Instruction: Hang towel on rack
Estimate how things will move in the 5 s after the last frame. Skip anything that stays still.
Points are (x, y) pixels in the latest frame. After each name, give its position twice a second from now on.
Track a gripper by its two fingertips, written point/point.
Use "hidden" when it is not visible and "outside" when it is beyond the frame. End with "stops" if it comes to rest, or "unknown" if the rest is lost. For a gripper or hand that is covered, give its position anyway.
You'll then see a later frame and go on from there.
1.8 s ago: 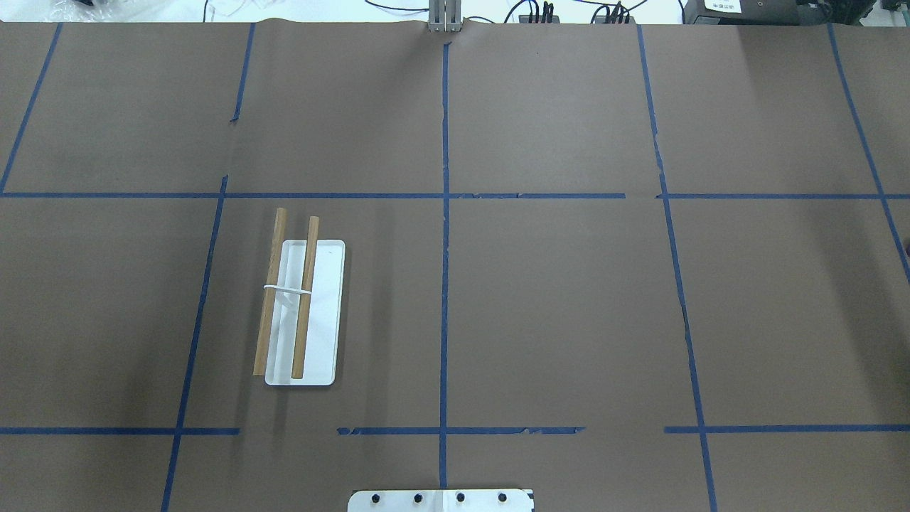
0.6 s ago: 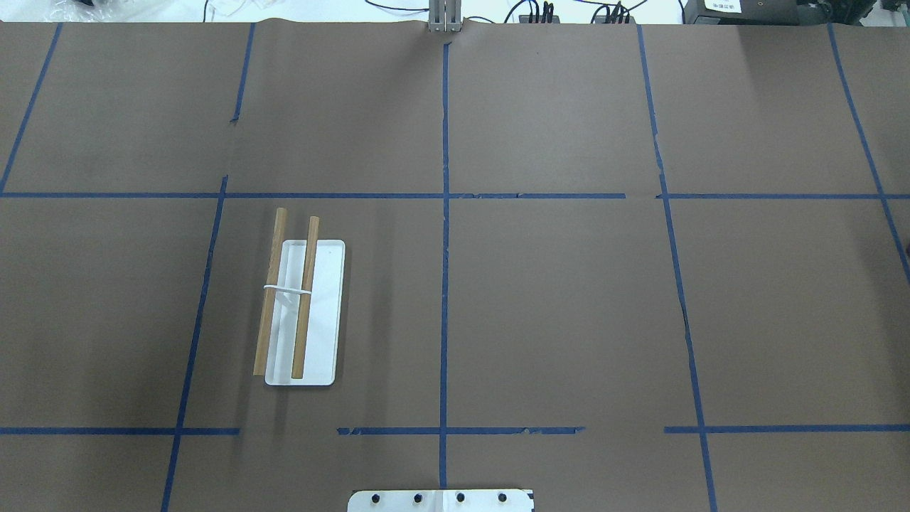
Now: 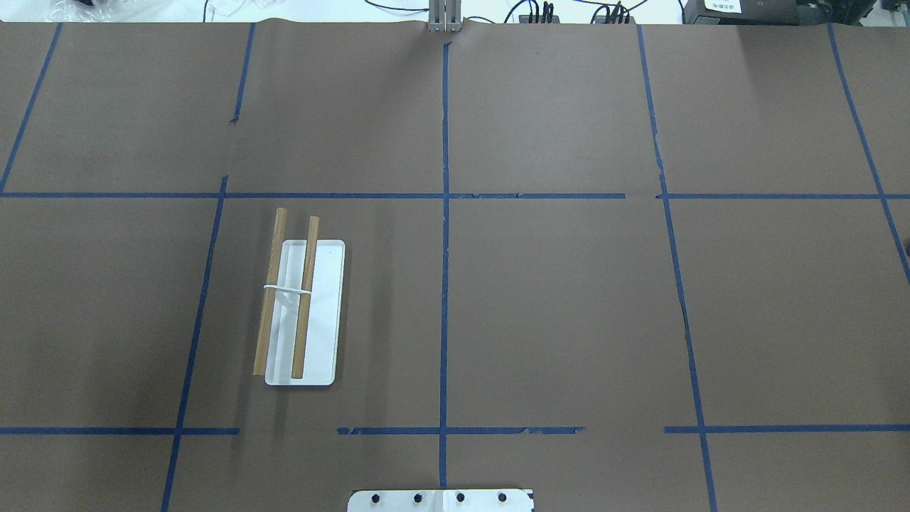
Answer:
purple towel: hidden hidden hidden hidden (907, 238) (902, 189) (872, 123) (710, 87) (560, 93) (472, 143) (440, 166)
robot's left gripper: outside outside outside outside outside outside outside outside (101, 79)/(145, 64) (248, 102)/(282, 69) (351, 115)/(381, 64)
robot's right gripper: outside outside outside outside outside outside (907, 105)/(909, 104) (725, 54)/(728, 53) (569, 78)/(572, 77) (469, 145)/(472, 144) (445, 167)/(448, 167)

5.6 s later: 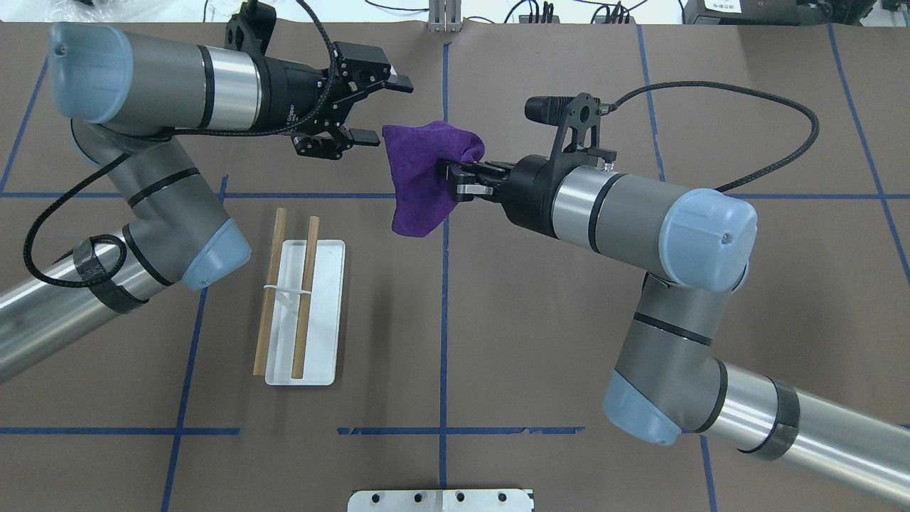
purple towel: (428, 174) (429, 174) (429, 175) (431, 178) (430, 178) (412, 161) (400, 142) (391, 154) (387, 213) (354, 263) (300, 286)
robot's left gripper: (379, 137)/(410, 89) (389, 148)/(420, 103) (396, 146)/(421, 110) (412, 131)/(415, 127) (416, 126)/(417, 125) (417, 123)/(418, 122) (406, 107)/(406, 106) (387, 92)/(387, 91) (382, 161)/(383, 160) (340, 222)/(341, 221) (264, 252)/(265, 252)
robot's right gripper: (441, 167)/(444, 166) (441, 167)/(444, 167) (442, 169)/(445, 168) (443, 170)/(446, 170) (444, 176)/(450, 175) (464, 212)/(506, 205) (578, 248)/(623, 239) (670, 216)/(721, 208) (778, 203)/(833, 190) (854, 212)/outside (858, 213)/outside

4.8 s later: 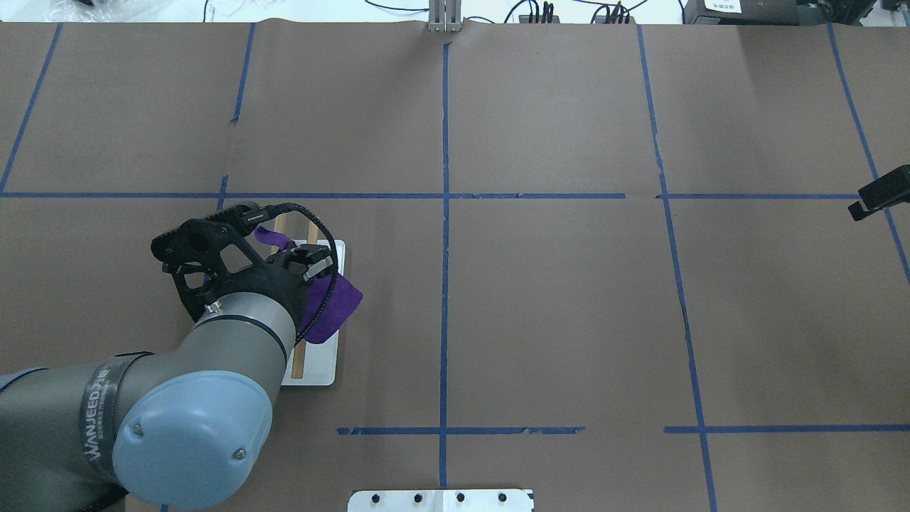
purple towel: (311, 289) (285, 282) (289, 284) stops
robot's left gripper: (294, 245)/(295, 245) (215, 252)/(217, 252) (189, 255)/(190, 255) (175, 257)/(200, 251) (135, 237)/(211, 223) (113, 186)/(193, 191) (71, 125)/(147, 141) outside/(8, 93) outside outside outside
robot's right gripper: (858, 214)/outside (856, 210)/outside (856, 209)/outside (856, 208)/outside (862, 207)/outside (886, 202)/outside outside outside outside outside outside

